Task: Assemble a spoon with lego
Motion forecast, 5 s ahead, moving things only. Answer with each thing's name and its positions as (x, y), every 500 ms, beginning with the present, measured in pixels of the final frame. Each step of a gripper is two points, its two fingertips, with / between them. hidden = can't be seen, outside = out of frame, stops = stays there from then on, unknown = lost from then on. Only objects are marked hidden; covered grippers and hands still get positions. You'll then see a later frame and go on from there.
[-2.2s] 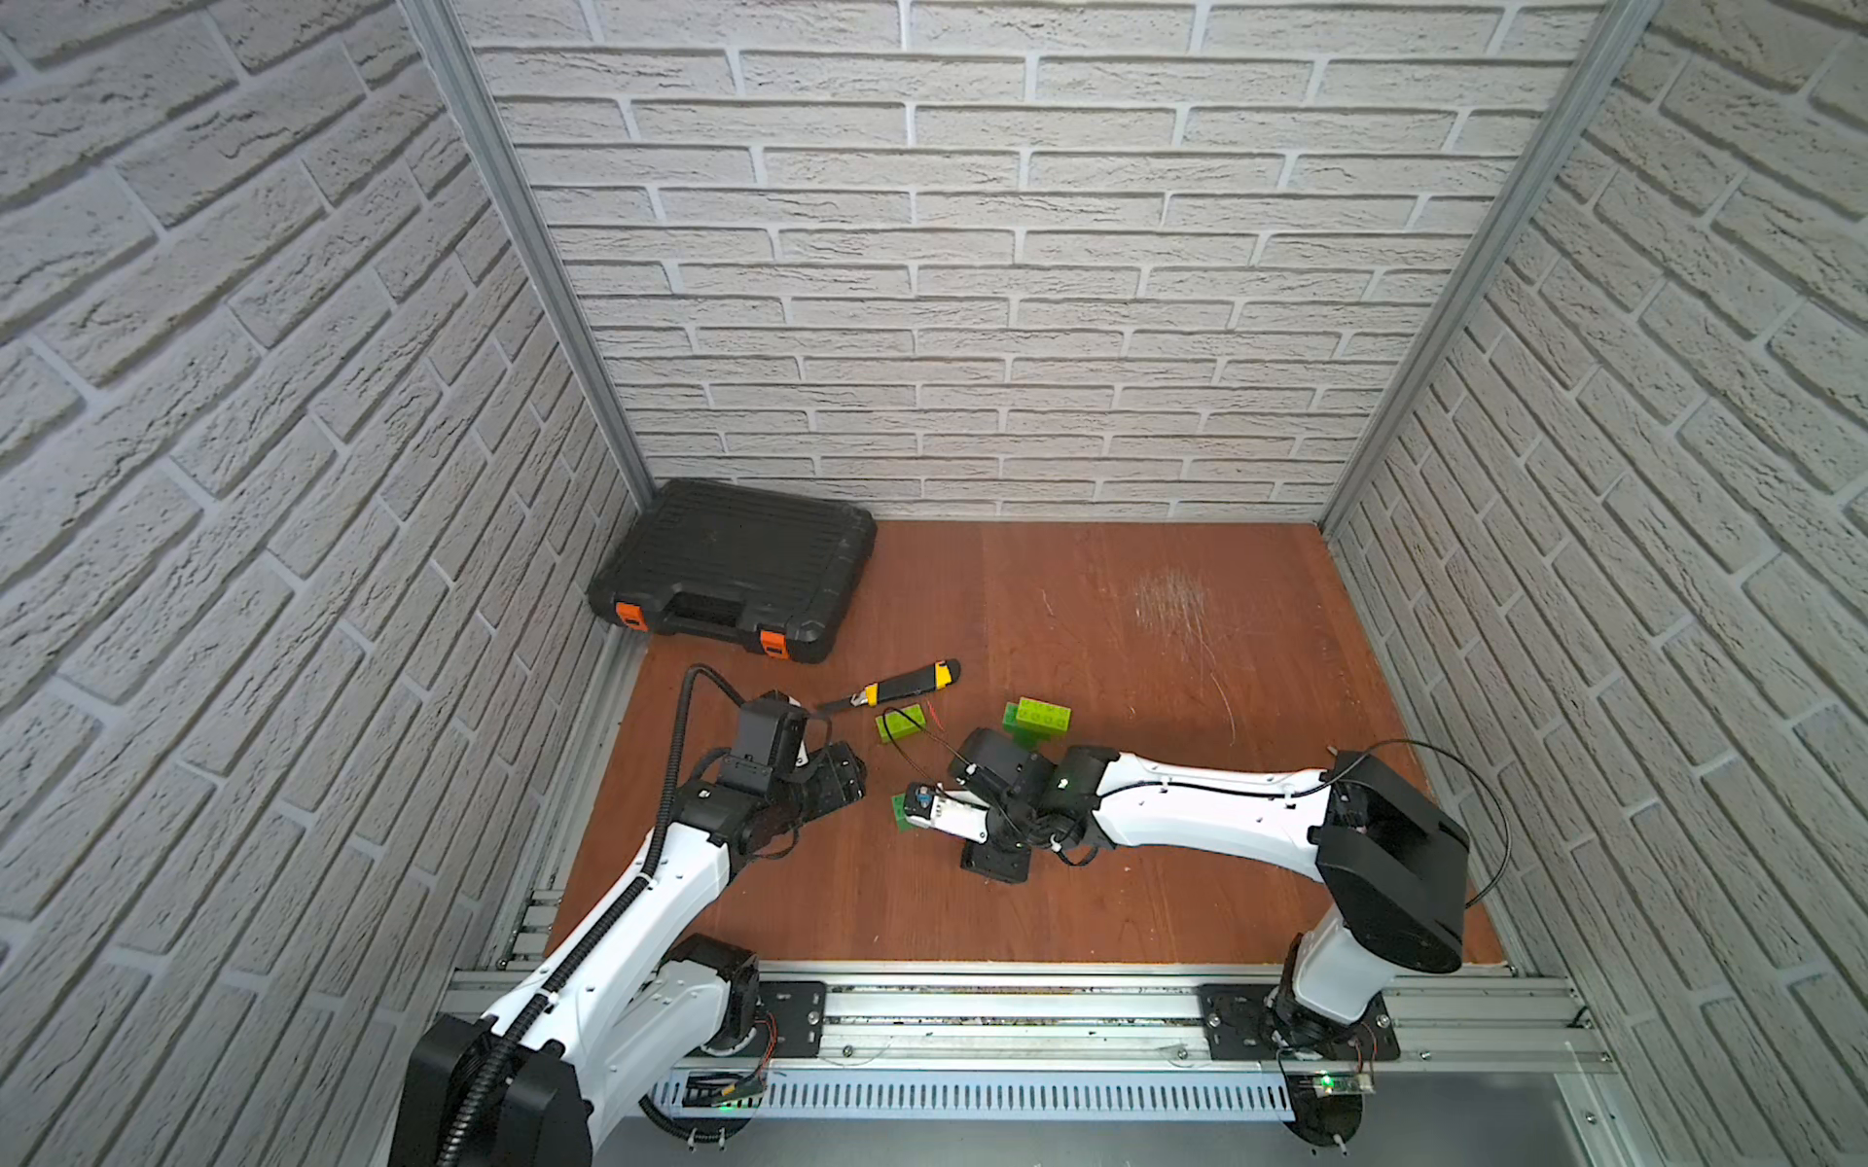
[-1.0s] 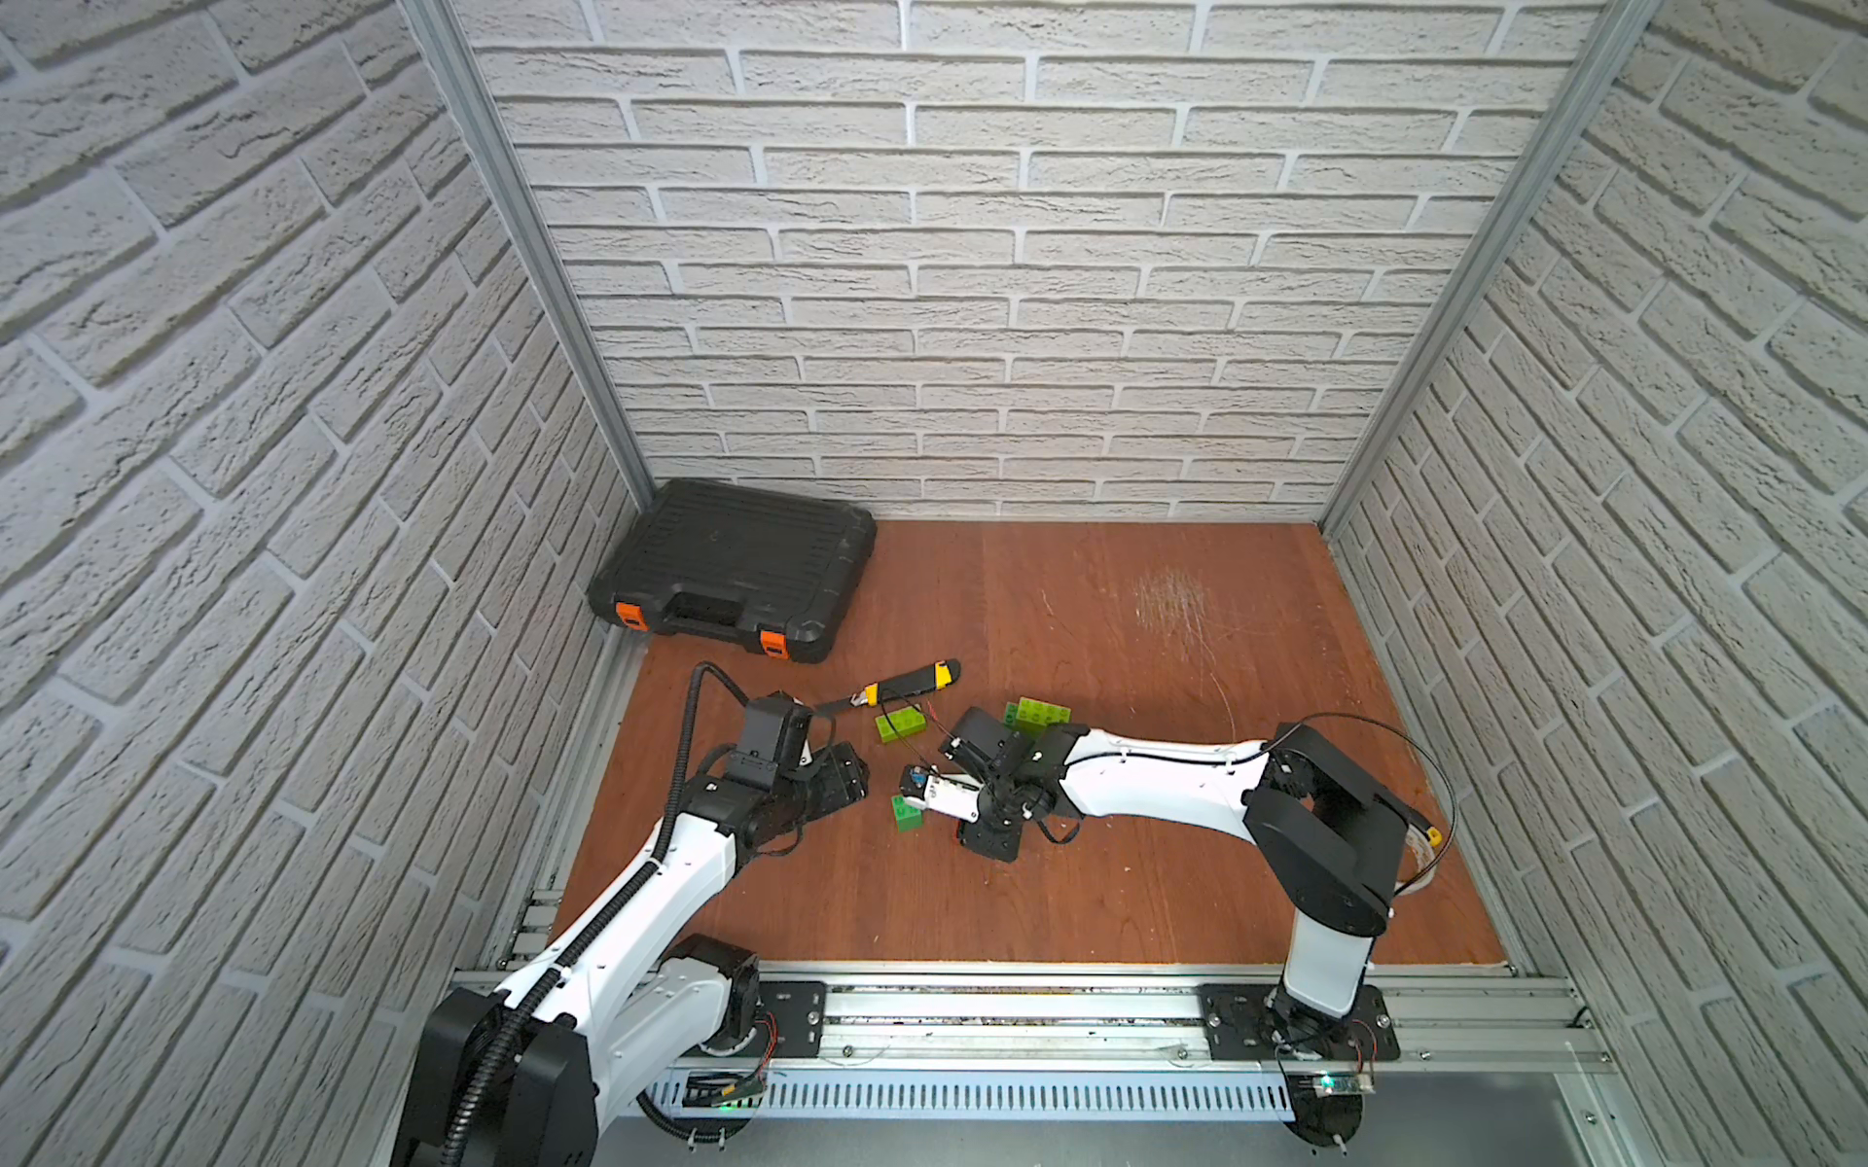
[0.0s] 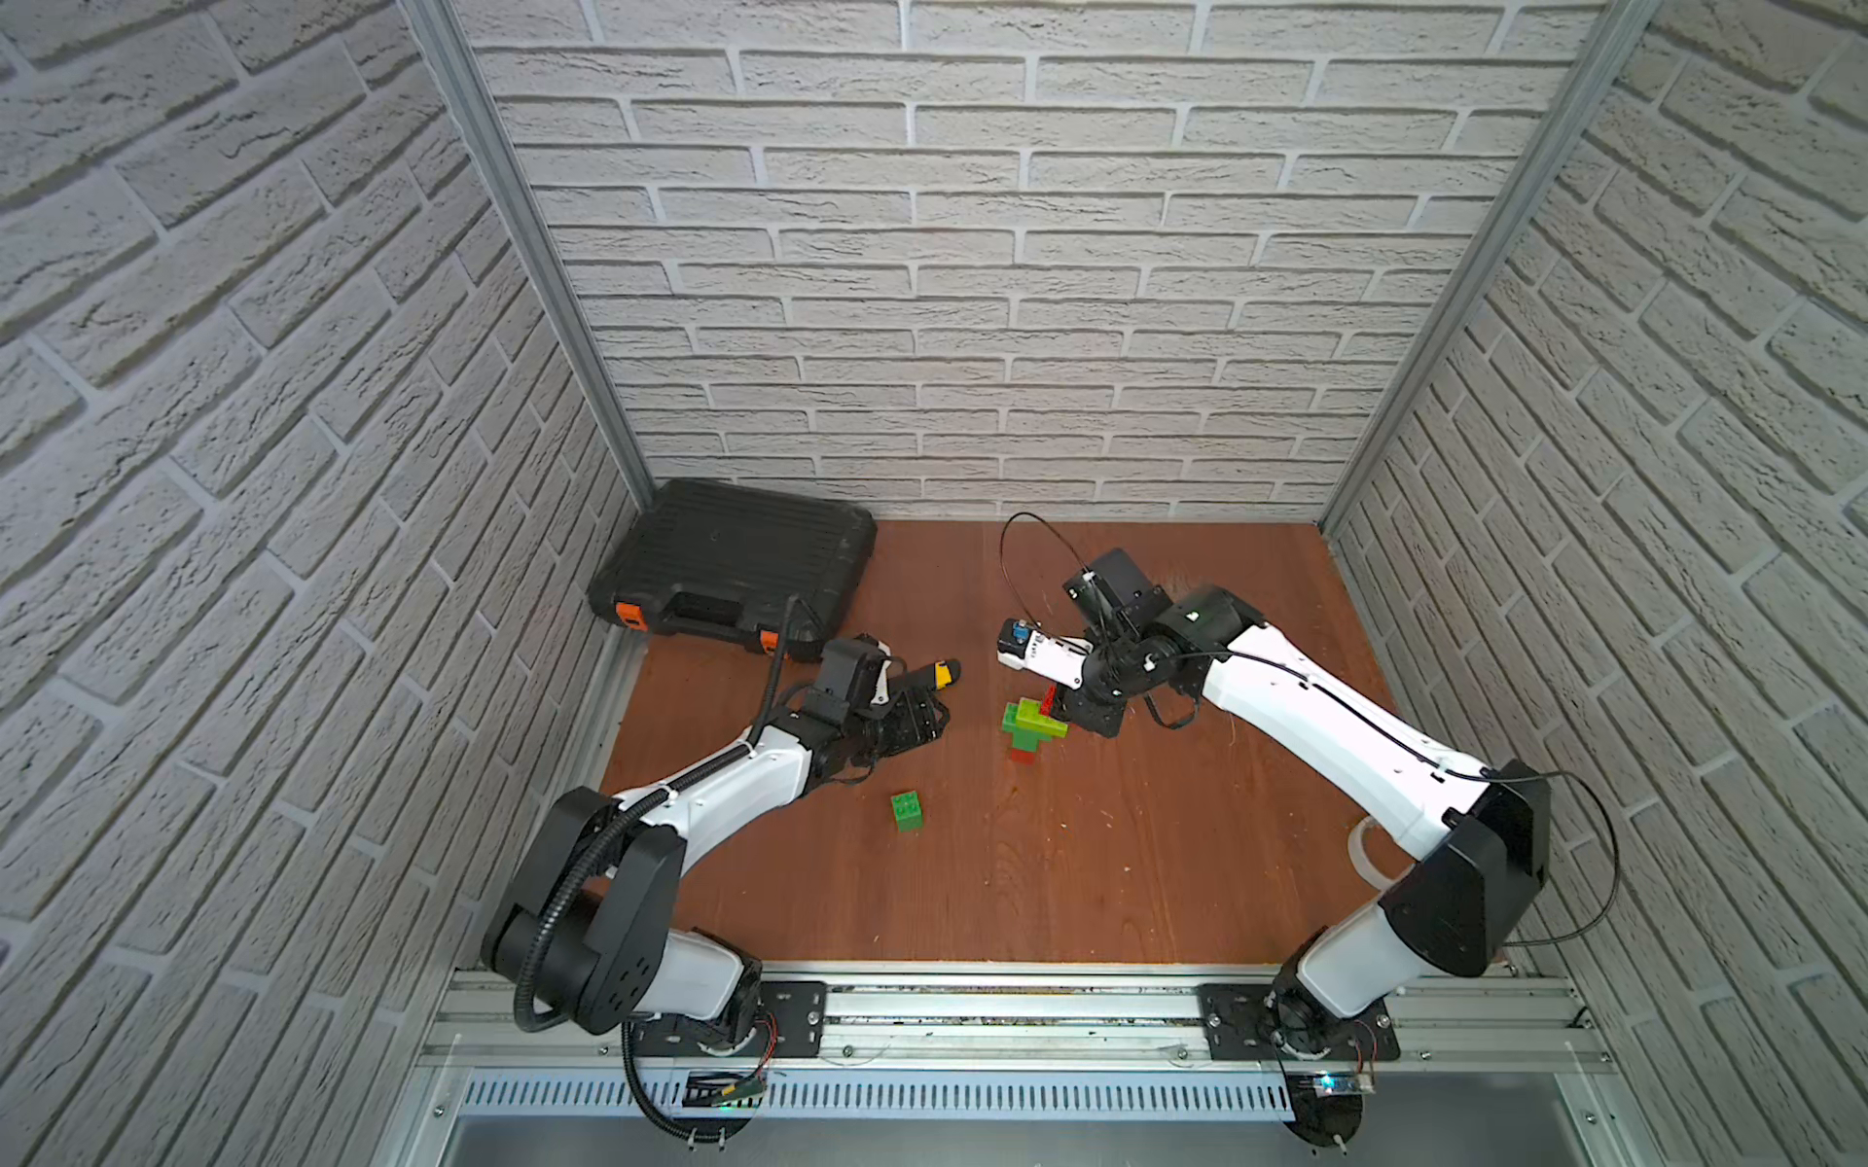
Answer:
robot's left gripper: (904, 734)/(948, 716) (943, 725)/(985, 708) (952, 727)/(993, 710) (955, 729)/(996, 712) (956, 730)/(998, 714) (960, 731)/(1001, 715) (960, 731)/(1001, 714) (956, 732)/(997, 715) (948, 729)/(989, 712) (941, 730)/(982, 712) (903, 736)/(953, 725)

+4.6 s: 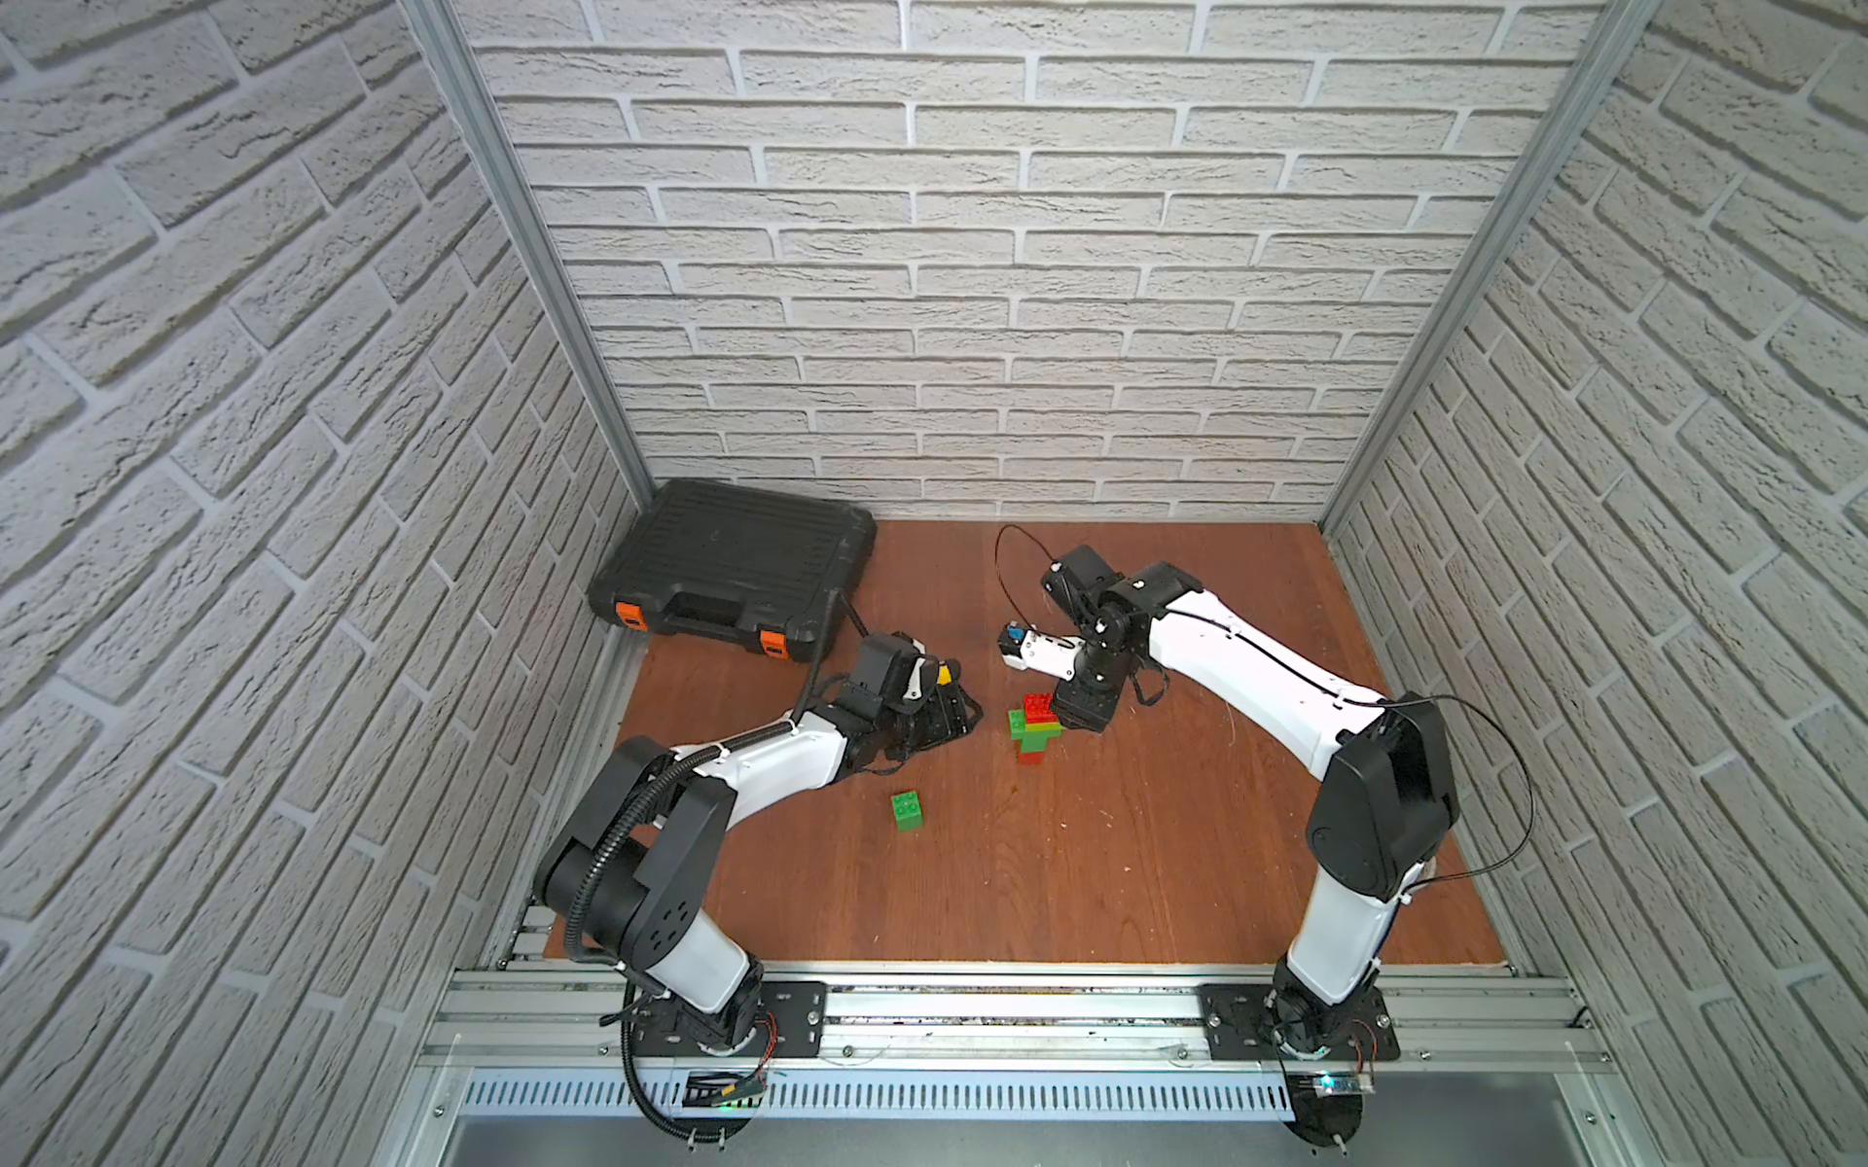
robot's left gripper: (939, 730)/(981, 713) (891, 743)/(944, 735) (877, 791)/(932, 795) (878, 808)/(916, 810) (888, 811)/(915, 812) (887, 811)/(915, 813) (887, 811)/(911, 815) (948, 725)/(963, 745) (975, 707)/(983, 729) (988, 707)/(993, 729) (1002, 691)/(1006, 714)
robot's right gripper: (1068, 723)/(1084, 684) (1081, 729)/(1102, 686) (1088, 697)/(1122, 661) (1098, 692)/(1134, 658) (1098, 692)/(1133, 658) (1097, 691)/(1133, 658) (1097, 675)/(1136, 661) (1071, 705)/(1104, 726) (1065, 687)/(1087, 717) (1062, 697)/(1080, 723) (1048, 708)/(1065, 733)

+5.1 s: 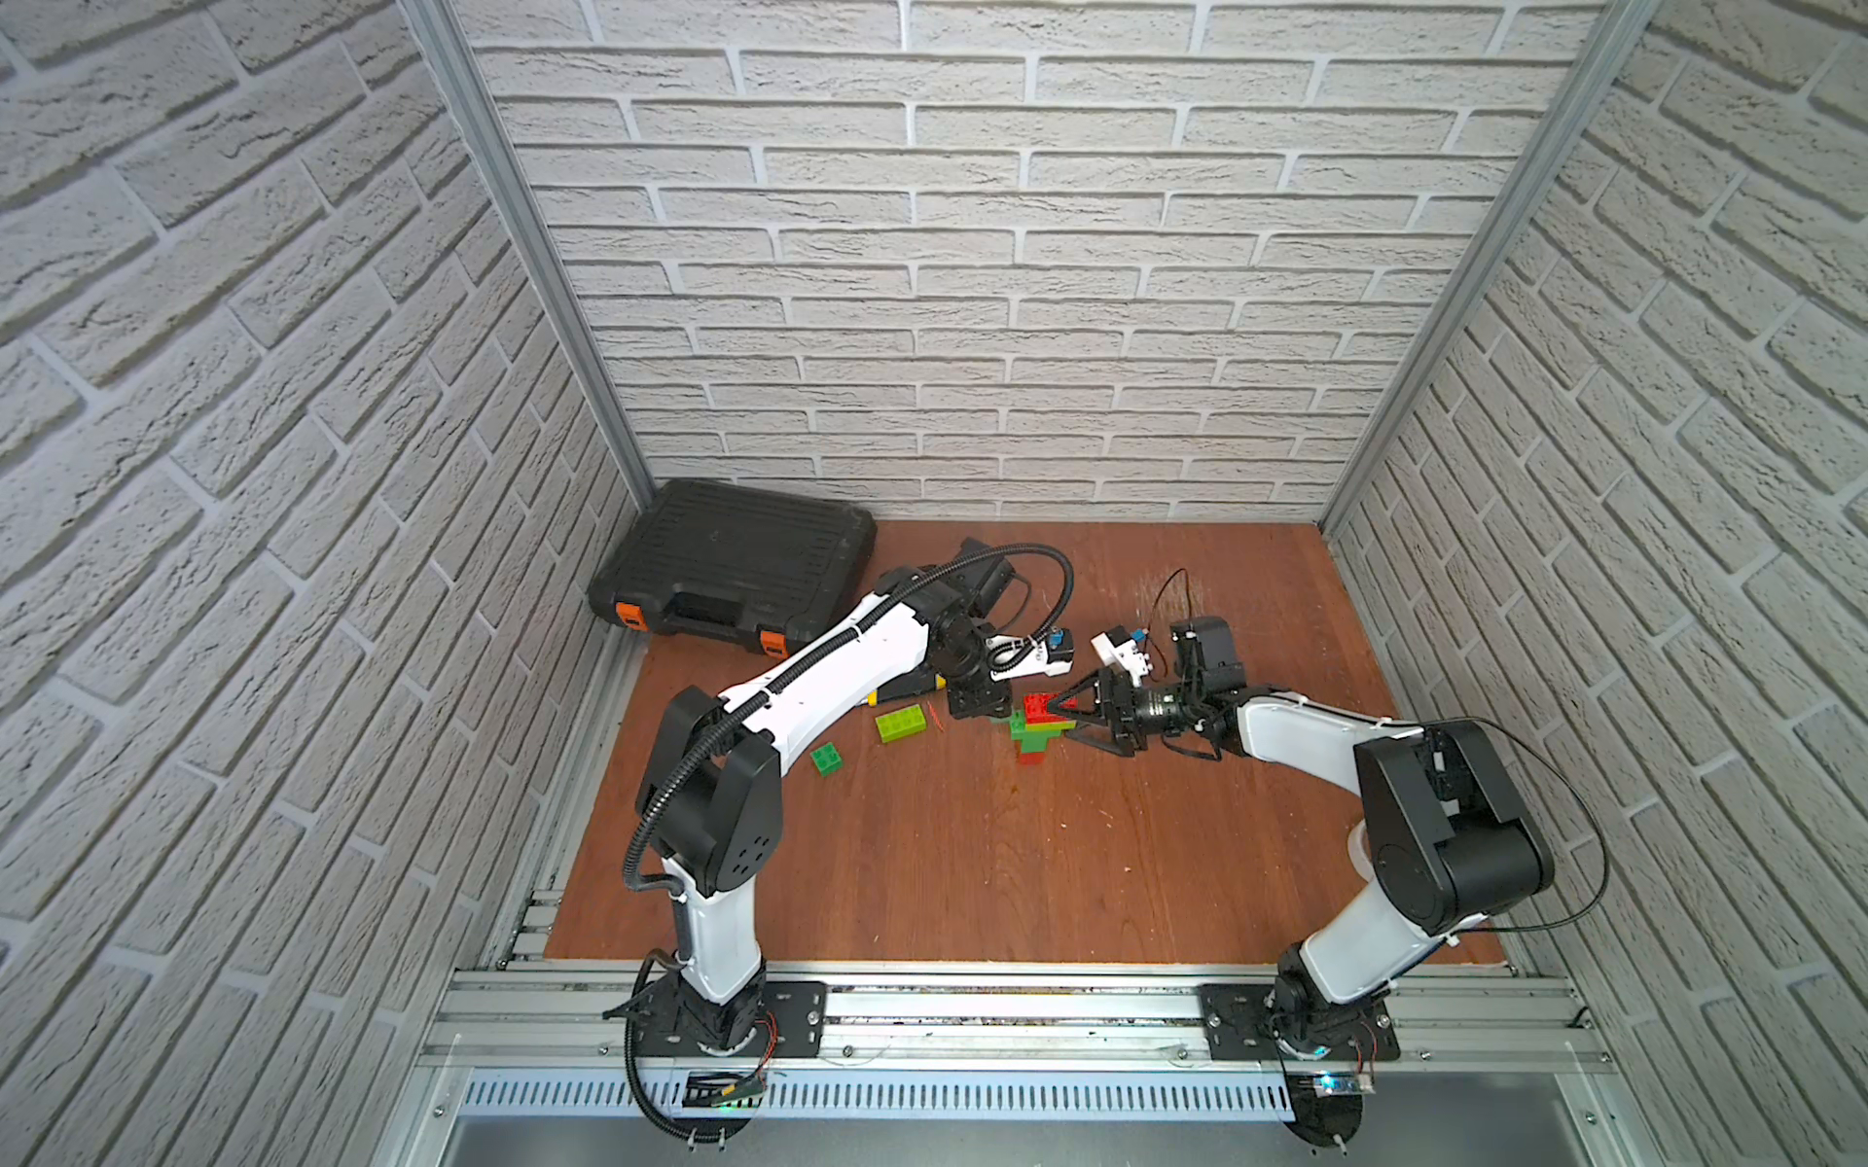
robot's left gripper: (1004, 691)/(1007, 713) (1008, 696)/(1012, 718) (1012, 703)/(1015, 725) (1019, 704)/(1021, 725) (1023, 704)/(1025, 724) (1025, 705)/(1026, 727) (1025, 705)/(1026, 727) (1030, 698)/(1033, 736) (1035, 682)/(1039, 736) (1031, 675)/(1036, 734) (988, 669)/(1001, 730)

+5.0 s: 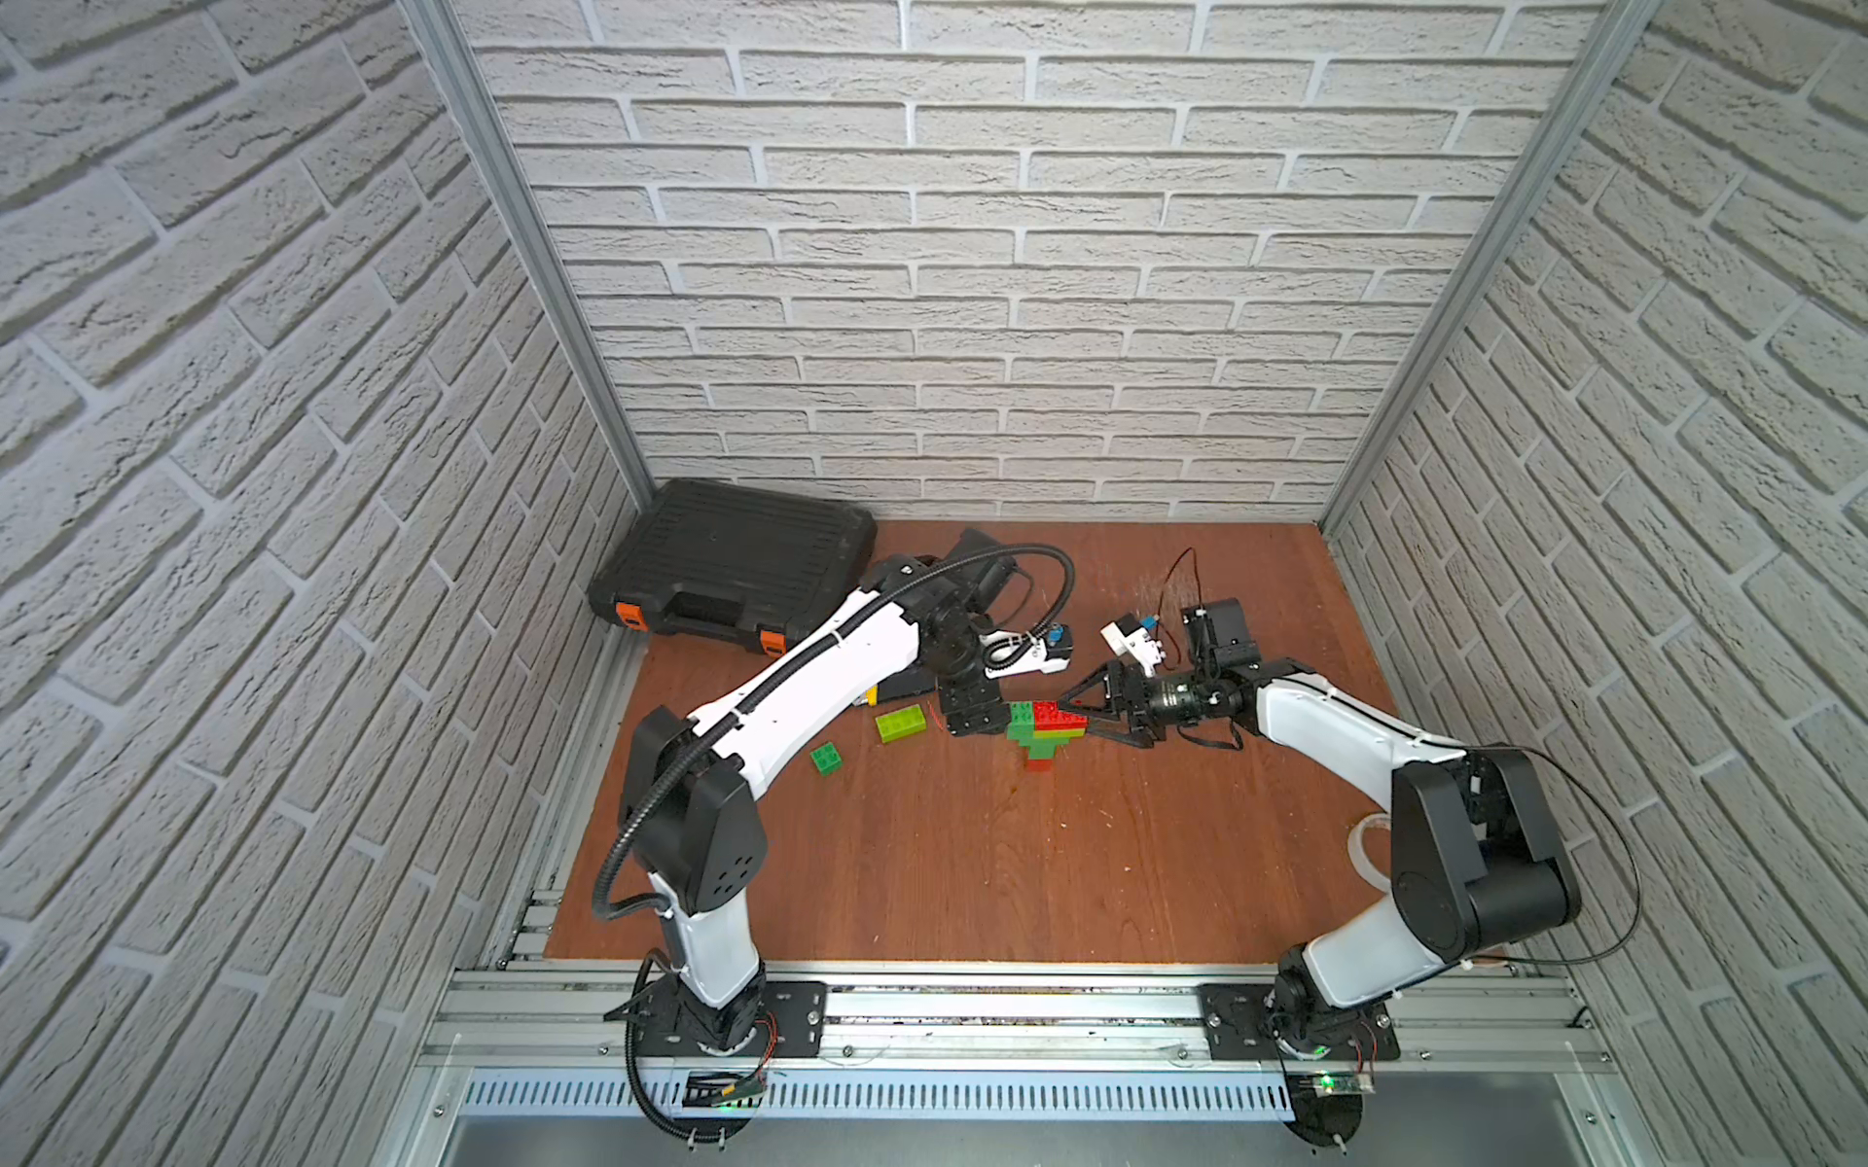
lime green lego brick: (902, 721) hidden (902, 721) (906, 731) (916, 759) (995, 858) stops
robot's left gripper: (988, 669)/(1001, 730) (882, 699)/(909, 741) (886, 707)/(909, 741) (902, 722)/(910, 738) (906, 751)/(914, 772) (984, 843)/(985, 868) (1000, 835)/(1002, 878) (916, 744)/(941, 784) (846, 722)/(883, 750) stops
robot's right gripper: (1059, 704)/(1082, 726) (1090, 687)/(1115, 701) (1113, 671)/(1147, 667) (1117, 670)/(1152, 665) (1141, 683)/(1179, 655) (1155, 708)/(1196, 666) (1153, 718)/(1192, 674) (1105, 815)/(1123, 745) (1009, 913)/(1006, 853) (983, 885)/(984, 842) (992, 873)/(994, 831)

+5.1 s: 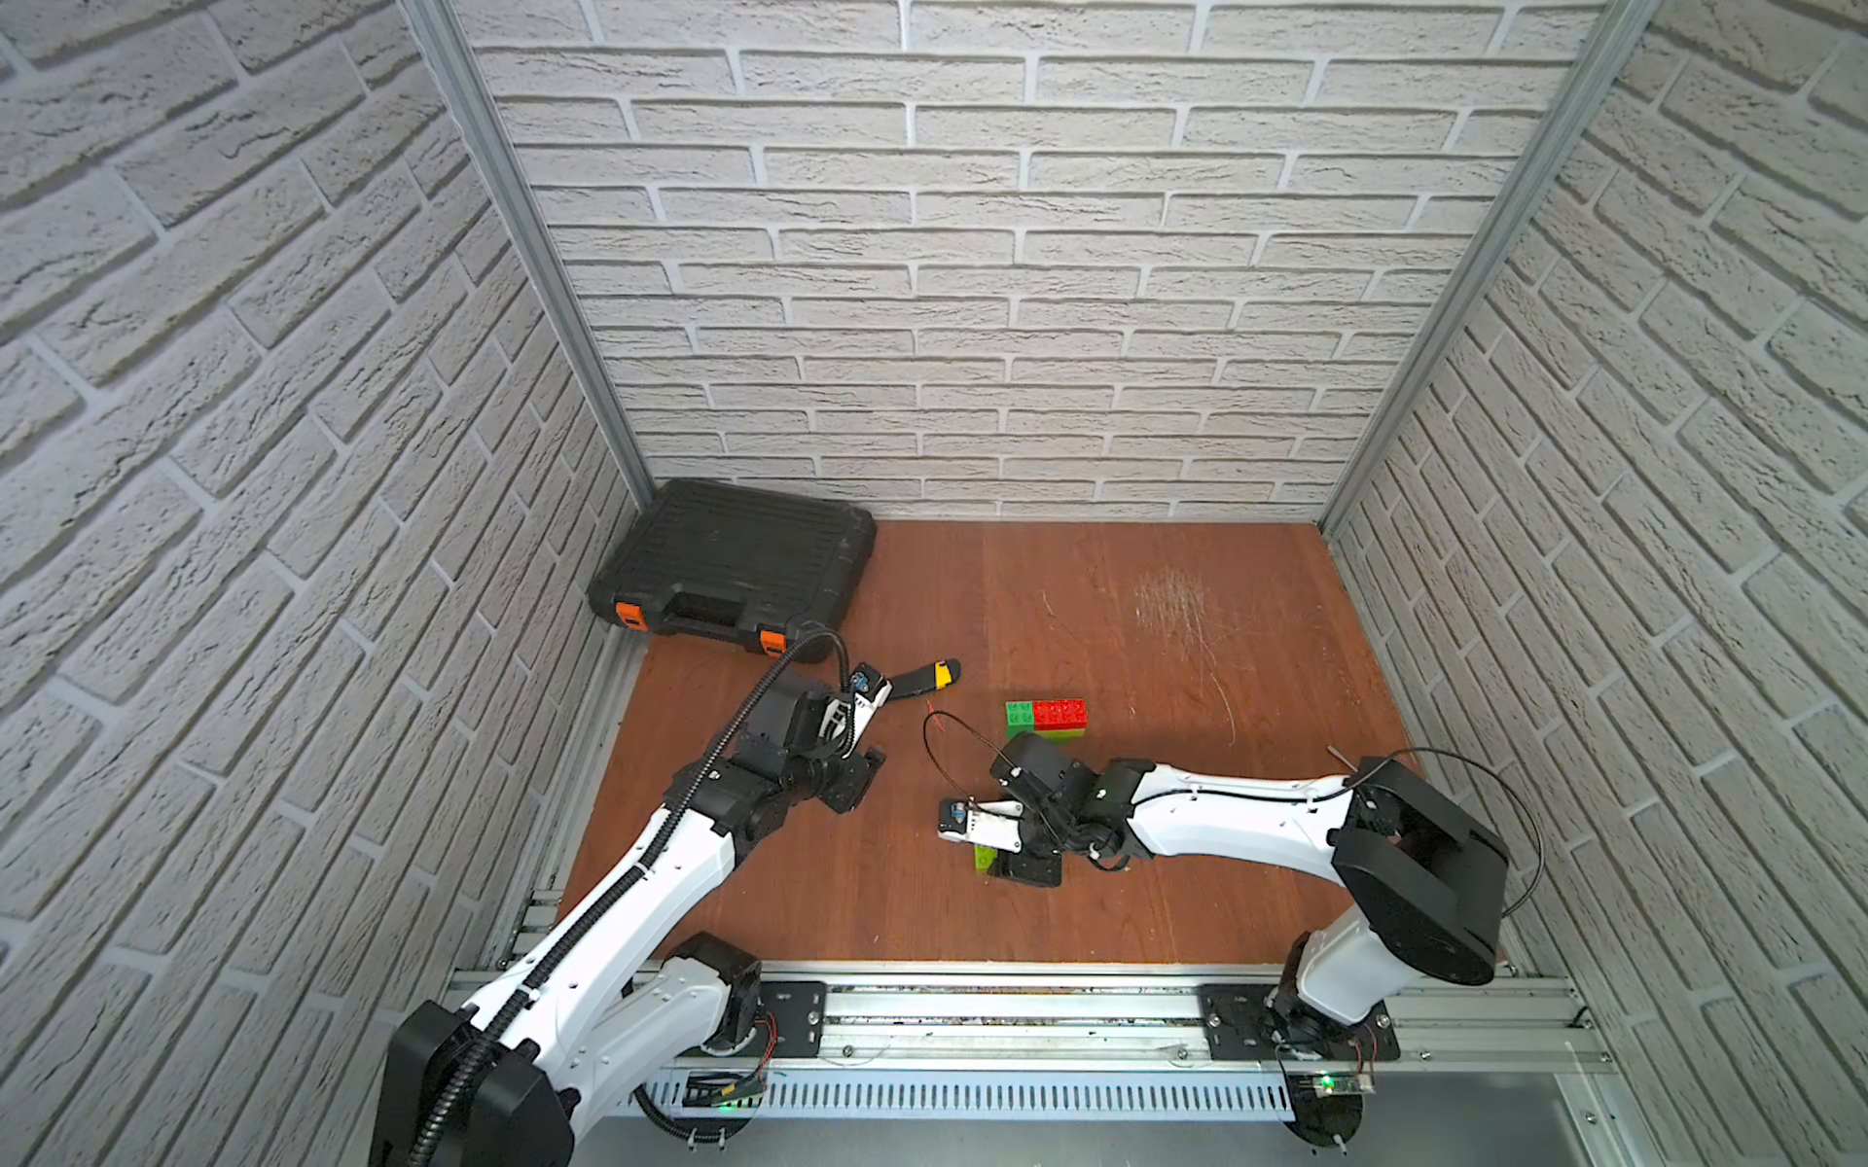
lime green lego brick: (1001, 855) (1001, 855) (1040, 801) (1090, 768) (1121, 754) (1108, 738) (1083, 709) (1057, 700) stops
robot's left gripper: (845, 734)/(882, 760) (844, 735)/(881, 760) (880, 741)/(915, 773) (962, 709)/(994, 748) (981, 698)/(1013, 737) (972, 692)/(1005, 729) (968, 714)/(996, 761) (985, 708)/(1008, 758) (991, 714)/(1013, 765) stops
robot's right gripper: (991, 873)/(994, 832) (993, 867)/(994, 842) (1014, 828)/(1018, 802) (1114, 774)/(1123, 749) (1116, 772)/(1124, 747) (1110, 762)/(1117, 737) (1073, 715)/(1079, 692) (1051, 716)/(1055, 694) (1043, 718)/(1047, 696) stops

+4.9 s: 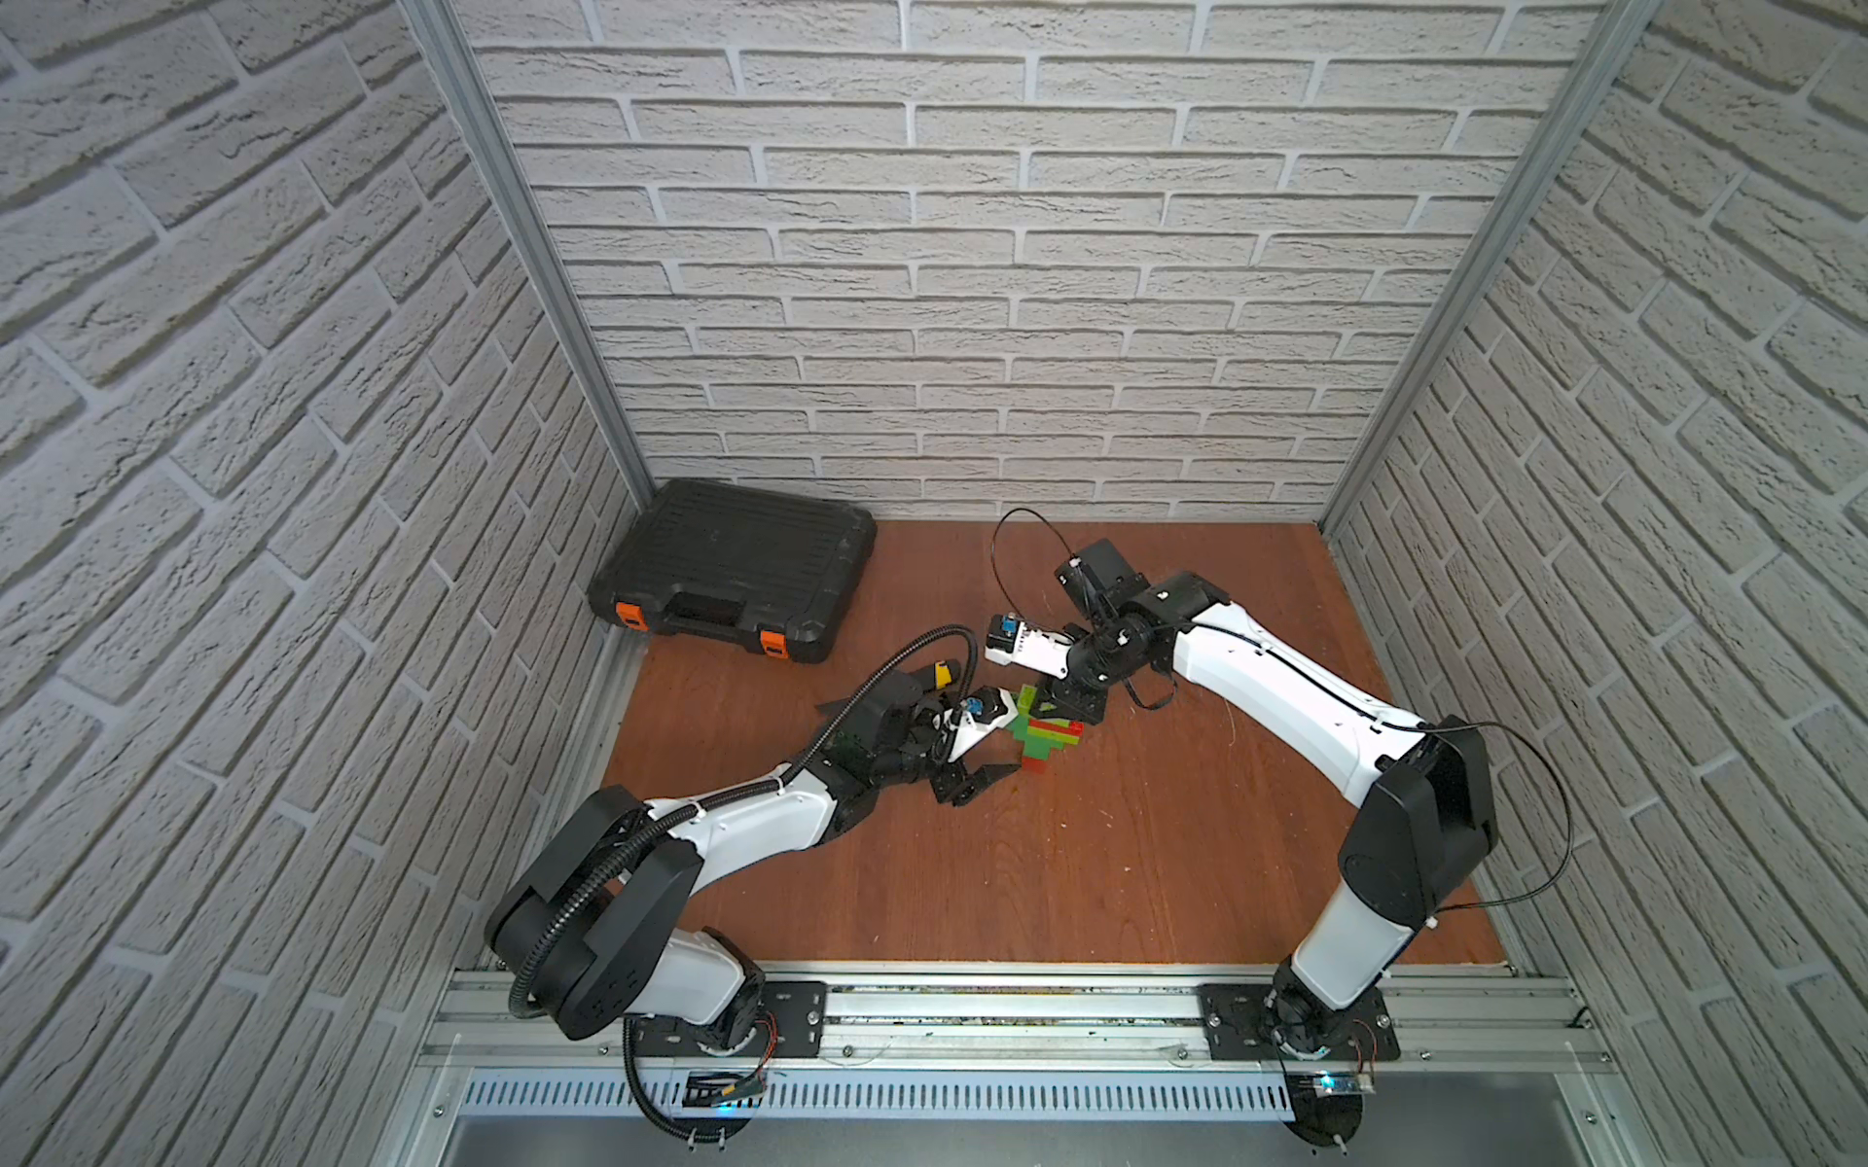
robot's left gripper: (997, 717)/(1018, 768) (997, 717)/(1018, 768) (999, 714)/(1019, 766) (1001, 712)/(1022, 763) (1003, 715)/(1023, 766) (1005, 714)/(1025, 766) (1005, 714)/(1025, 765) (976, 706)/(1000, 756) (845, 702)/(885, 739) (820, 742)/(851, 776) (832, 751)/(843, 765)
robot's right gripper: (1035, 714)/(1040, 693) (1035, 714)/(1040, 693) (1039, 716)/(1042, 694) (1040, 715)/(1044, 693) (1037, 715)/(1040, 693) (1040, 719)/(1045, 698) (1043, 733)/(1051, 704) (1045, 732)/(1059, 683) (1058, 711)/(1076, 653) stops

